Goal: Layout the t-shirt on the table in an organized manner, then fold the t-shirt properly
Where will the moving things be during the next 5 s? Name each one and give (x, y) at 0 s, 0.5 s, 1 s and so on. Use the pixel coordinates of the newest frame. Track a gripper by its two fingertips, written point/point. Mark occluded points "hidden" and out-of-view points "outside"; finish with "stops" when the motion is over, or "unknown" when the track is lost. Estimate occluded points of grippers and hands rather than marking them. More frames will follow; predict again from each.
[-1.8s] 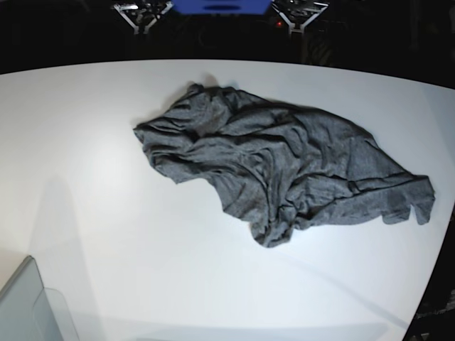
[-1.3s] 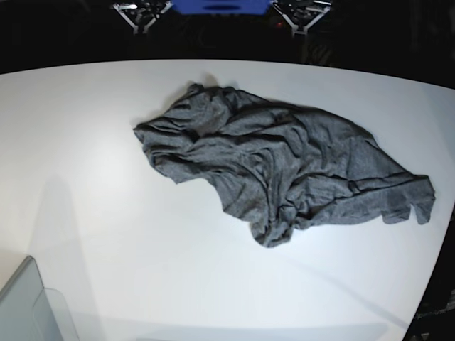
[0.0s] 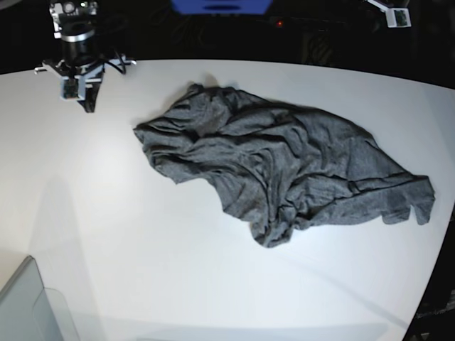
gray t-shirt: (277, 162) (277, 162) (277, 162) (277, 162) (271, 164) (238, 170) (222, 171) stops
robot's left gripper: (370, 29)/(370, 29) (372, 30)/(372, 30) (373, 38)/(373, 38) (373, 39)/(373, 39) (373, 40)/(373, 40) (373, 40)/(373, 40) (397, 81)/(397, 81) outside/(445, 151) (437, 177)/(421, 190) (420, 161)/(405, 174) (416, 166)/(401, 179)
robot's right gripper: (93, 107)/(92, 107) (186, 171)/(162, 177) (192, 171)/(171, 177) (186, 165)/(174, 168) (163, 191)/(160, 191) (84, 191)/(82, 190) (83, 180)/(81, 180) (89, 159)/(87, 158) (92, 152)/(90, 151) (93, 152)/(91, 152) (96, 148)/(94, 148)

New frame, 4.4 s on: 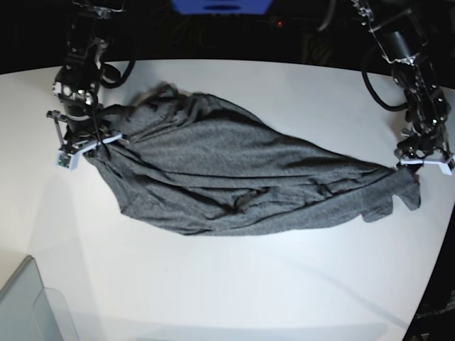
gray t-shirt: (224, 169) (224, 169) (224, 169) (233, 174) (237, 180) (237, 186) (237, 186) (237, 186) (237, 186) (244, 182) (252, 180)
robot's left gripper: (424, 159)/(410, 172) (416, 167)/(401, 180) (408, 175)/(408, 175) (437, 238)/(436, 238) (395, 329)/(394, 330) (386, 300)/(365, 309) (405, 194)/(390, 201) (398, 174)/(382, 184) (385, 179)/(380, 183) (422, 196)/(422, 197) outside
robot's right gripper: (93, 152)/(91, 151) (94, 152)/(92, 151) (97, 149)/(95, 148) (81, 187)/(79, 186) (85, 174)/(83, 173) (88, 170)/(86, 169) (89, 169)/(88, 169) (90, 169)/(88, 168) (90, 169)/(88, 168) (91, 166)/(90, 165) (91, 173)/(89, 172)

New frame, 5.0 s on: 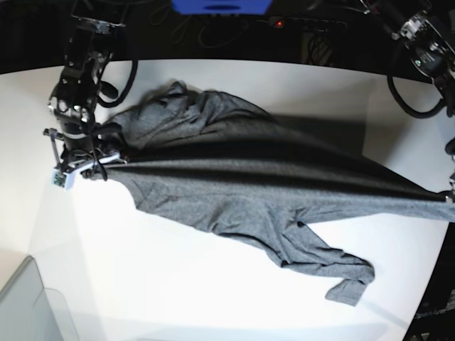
gray t-shirt: (252, 180) (253, 176) (247, 179) (245, 179) (243, 179) (241, 178) (241, 178) (239, 184) (227, 195) (222, 200) (223, 202)
robot's left gripper: outside outside (442, 204)/(441, 204) (438, 200)/(438, 200) (436, 189)/(435, 190) (431, 181)/(431, 181) (429, 182)/(429, 182) (431, 229)/(430, 230) (395, 297)/(394, 297) (373, 291)/(358, 302) (391, 193)/(378, 205)
robot's right gripper: (91, 173)/(89, 172) (84, 196)/(82, 195) (79, 181)/(77, 180) (90, 159)/(72, 151) (134, 200)/(111, 192) (136, 209)/(113, 201) (140, 205)/(129, 203) (120, 239)/(118, 239) (92, 303)/(90, 302) (88, 300)/(80, 296) (90, 246)/(69, 236)

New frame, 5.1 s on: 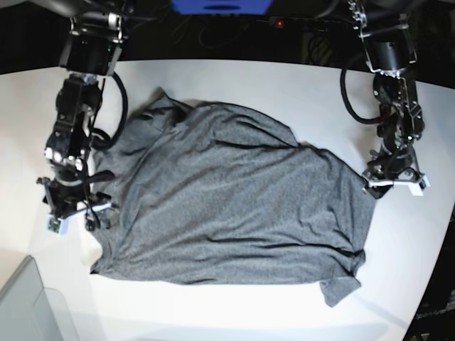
gray t-shirt: (223, 202) (223, 202) (223, 200) (225, 198) (228, 196) (232, 196) (231, 197) (230, 197) (230, 197) (233, 196) (244, 191)
robot's left gripper: (387, 186)/(375, 198) (364, 195)/(352, 205) (361, 212)/(360, 212) (346, 242)/(345, 242) (385, 213)/(384, 213) (370, 245)/(369, 245) (327, 243)/(307, 244) (370, 200)/(351, 207) (374, 197)/(356, 205) (368, 193)/(367, 193) (413, 151)/(412, 151)
robot's right gripper: (92, 230)/(71, 221) (100, 195)/(77, 186) (110, 161)/(88, 153) (109, 166)/(87, 158) (107, 172)/(85, 164) (108, 174)/(85, 166) (108, 170)/(86, 162) (109, 170)/(87, 162) (110, 167)/(88, 159) stops

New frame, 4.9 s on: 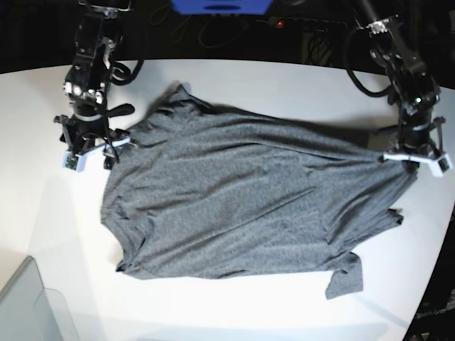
gray t-shirt: (242, 193) (252, 182) (252, 180) (252, 178) (252, 178) (252, 179) (252, 180) (249, 189) (249, 182) (252, 173) (254, 168)
robot's left gripper: (408, 172)/(408, 172) (422, 105)/(422, 105) (425, 104)/(425, 104) (426, 104)/(425, 105) (426, 104)/(425, 105) (427, 115)/(427, 115) (423, 113)/(423, 114) (427, 126)/(427, 126) (436, 99)/(435, 100) (427, 74)/(427, 75) (412, 60)/(412, 61)
robot's right gripper: (111, 165)/(89, 157) (122, 135)/(98, 129) (174, 97)/(143, 96) (146, 112)/(116, 108) (129, 127)/(101, 120) (181, 107)/(150, 106) (203, 106)/(173, 107) (146, 130)/(144, 130) (124, 125)/(122, 125) (125, 118)/(123, 117) (124, 116)/(122, 116)

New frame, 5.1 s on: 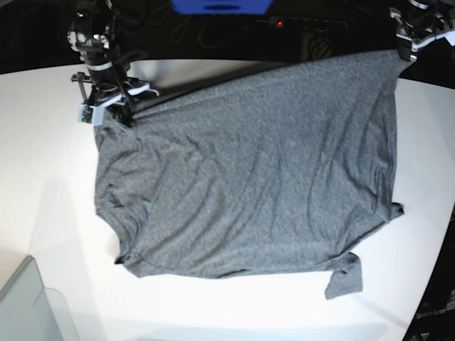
gray t-shirt: (254, 167) (244, 177) (244, 177) (244, 177) (243, 178) (241, 182) (240, 184) (240, 184) (240, 184) (227, 191) (212, 199)
robot's left gripper: (409, 58)/(409, 59) (431, 44)/(433, 62) (426, 172)/(421, 191) (397, 204)/(383, 218) (392, 223)/(391, 224) (390, 279)/(390, 280) (402, 260)/(375, 277) (398, 156)/(372, 173) (376, 138)/(358, 147) (346, 162)/(345, 163) (331, 261)/(331, 262)
robot's right gripper: (124, 116)/(122, 116) (124, 114)/(115, 112) (123, 116)/(113, 114) (123, 125)/(113, 122) (122, 125)/(112, 122) (122, 119)/(112, 116) (123, 127)/(100, 121) (115, 135)/(92, 128) (117, 124)/(94, 118) (139, 109)/(115, 106) (204, 82)/(181, 89)

